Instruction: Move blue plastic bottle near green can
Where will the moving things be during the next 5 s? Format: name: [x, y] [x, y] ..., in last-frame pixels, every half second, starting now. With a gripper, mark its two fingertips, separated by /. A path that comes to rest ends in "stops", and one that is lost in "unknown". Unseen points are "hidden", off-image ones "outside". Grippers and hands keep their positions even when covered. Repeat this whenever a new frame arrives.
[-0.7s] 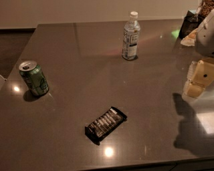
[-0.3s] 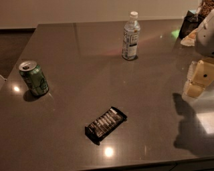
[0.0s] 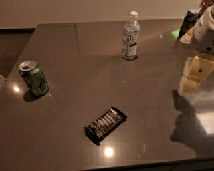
clear plastic bottle with white cap: [131, 37] [131, 37] [131, 37] [131, 37] [131, 37] [131, 37] [131, 37] [130, 38] [123, 39] [112, 42] [98, 43]
robot gripper with tan fingers: [183, 94]/[181, 40] [172, 74]/[180, 33] [164, 56]/[173, 33] [149, 47]/[161, 28] [137, 43]/[149, 26] [127, 42]/[139, 25] [122, 41]/[132, 26] [122, 38]/[126, 31] [115, 40]/[119, 32] [104, 42]/[108, 34] [89, 46]/[94, 36]

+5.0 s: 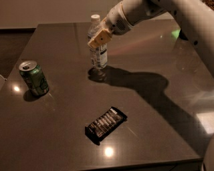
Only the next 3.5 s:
clear plastic bottle with white cap: [98, 43] [87, 47] [77, 52] [69, 57] [63, 61] [59, 65] [59, 66] [58, 66]
robot gripper with tan fingers: [89, 46]/[94, 36] [78, 50]/[83, 39] [68, 56]/[73, 44] [60, 62]/[64, 49] [55, 65]/[59, 52] [51, 68]/[55, 55] [51, 71]/[54, 53] [51, 74]/[53, 49]

